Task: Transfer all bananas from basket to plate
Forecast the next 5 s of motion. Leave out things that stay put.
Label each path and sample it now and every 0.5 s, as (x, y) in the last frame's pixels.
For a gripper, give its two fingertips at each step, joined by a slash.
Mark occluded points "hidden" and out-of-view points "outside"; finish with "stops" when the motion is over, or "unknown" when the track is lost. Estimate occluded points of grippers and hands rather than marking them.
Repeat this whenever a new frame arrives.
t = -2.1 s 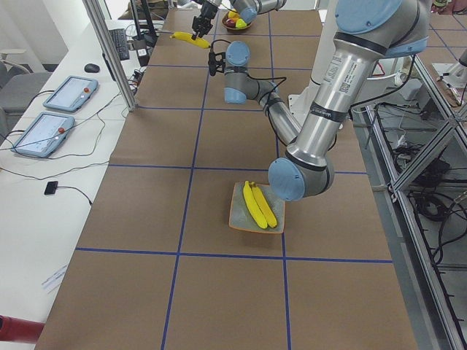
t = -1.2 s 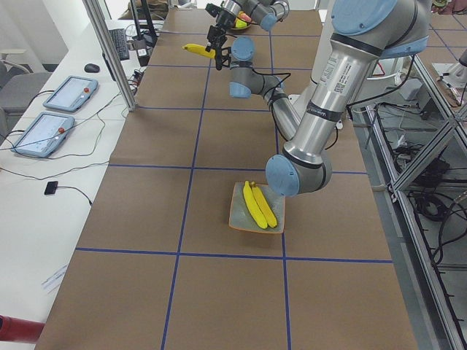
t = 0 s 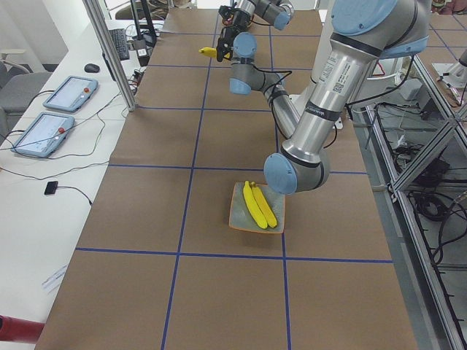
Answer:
straight yellow banana: (216, 54) (216, 54) (217, 61) (219, 68) (234, 99) (247, 133) (259, 168) (262, 183) (264, 196) (266, 203) hidden
robot's left gripper: (239, 67)/(241, 50) (239, 63)/(240, 55) (239, 64)/(240, 56) (242, 79)/(244, 72) (253, 114)/(256, 108) (267, 153)/(272, 147) (273, 193)/(279, 188) (274, 214)/(281, 209) (270, 222)/(282, 213) (258, 207)/(276, 193) (239, 181)/(256, 166)
robot's right gripper: (223, 54)/(226, 57) (224, 54)/(227, 57) (226, 45)/(230, 52) (220, 41)/(224, 45) (212, 36)/(215, 37) (210, 27)/(212, 24) (212, 13)/(212, 10) (212, 9)/(212, 6) (213, 9)/(213, 5) (215, 7)/(214, 3) (225, 8)/(223, 3)

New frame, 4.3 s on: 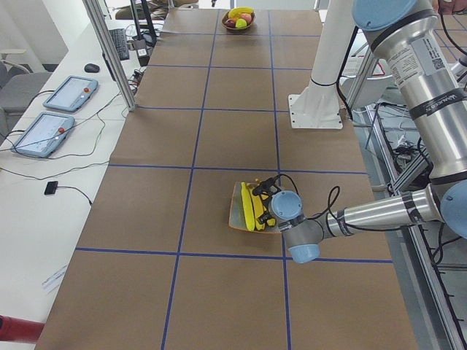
curved yellow banana: (240, 12) (240, 12) (240, 12) (240, 12) (240, 11) (236, 10) (230, 8) (221, 4) (212, 1) (208, 9) (205, 17)
robot's left gripper: (264, 217)/(282, 204) (247, 193)/(265, 178) (233, 174)/(251, 159) (226, 167)/(244, 152) (224, 164)/(242, 150) (223, 164)/(242, 150) (222, 165)/(239, 151) (202, 152)/(216, 133) (193, 129)/(202, 109) (205, 101)/(208, 80) (220, 75)/(222, 54)
robot's right gripper: (214, 8)/(213, 4) (219, 7)/(218, 2) (231, 9)/(228, 4) (238, 11)/(236, 8) (239, 12)/(238, 9) (235, 11)/(234, 9) (229, 4)/(228, 2) outside outside (201, 1)/(204, 1) (196, 11)/(199, 12)

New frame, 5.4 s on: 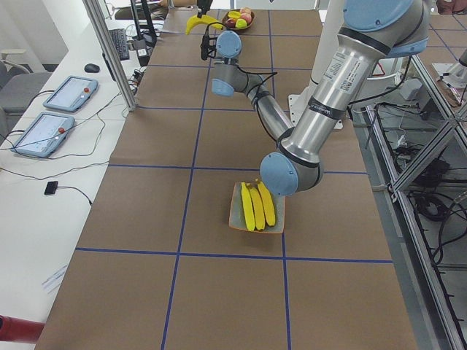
curved yellow banana: (202, 23) (208, 35) (213, 39) (217, 43) (220, 45) (221, 46) (222, 46) (223, 62) (225, 78) (231, 115) (238, 157)
robot's left gripper: (226, 67)/(229, 46) (234, 61)/(237, 40) (236, 60)/(239, 39) (237, 60)/(241, 39) (241, 60)/(246, 40) (245, 52)/(247, 44) (245, 51)/(247, 43) (244, 57)/(246, 49) (249, 82)/(251, 75) (256, 119)/(258, 112) (263, 165)/(266, 157)
robot's right gripper: (199, 18)/(202, 19) (207, 31)/(209, 32) (217, 38)/(219, 40) (220, 41)/(222, 42) (220, 40)/(222, 42) (220, 40)/(222, 42) (219, 38)/(222, 41) (220, 28)/(224, 33) (213, 20)/(216, 23) (209, 15)/(211, 14) (213, 4)/(213, 1)

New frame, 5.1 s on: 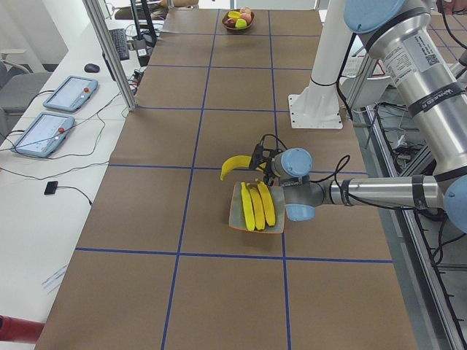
curved yellow banana: (239, 164) (242, 179) (245, 195) (247, 203) (249, 206) (250, 208) (252, 208) stops
robot's left gripper: (265, 172)/(268, 164) (271, 204)/(273, 196) (271, 207)/(273, 199) (269, 211)/(274, 196) (269, 210)/(276, 189) (252, 214)/(262, 193) (221, 227)/(234, 207) (215, 242)/(228, 221) (221, 247)/(231, 223) (229, 248)/(235, 222) (232, 247)/(234, 219)
robot's right gripper: (213, 2)/outside outside outside outside outside outside outside outside outside (233, 2)/outside (237, 2)/outside

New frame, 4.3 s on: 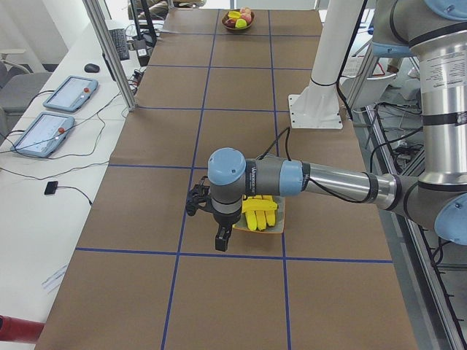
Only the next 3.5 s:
robot's left gripper: (224, 248)/(232, 222) (233, 246)/(236, 219) (234, 249)/(236, 222) (238, 252)/(240, 224) (245, 256)/(245, 228) (251, 260)/(250, 232) (251, 260)/(250, 232) (248, 258)/(248, 230)

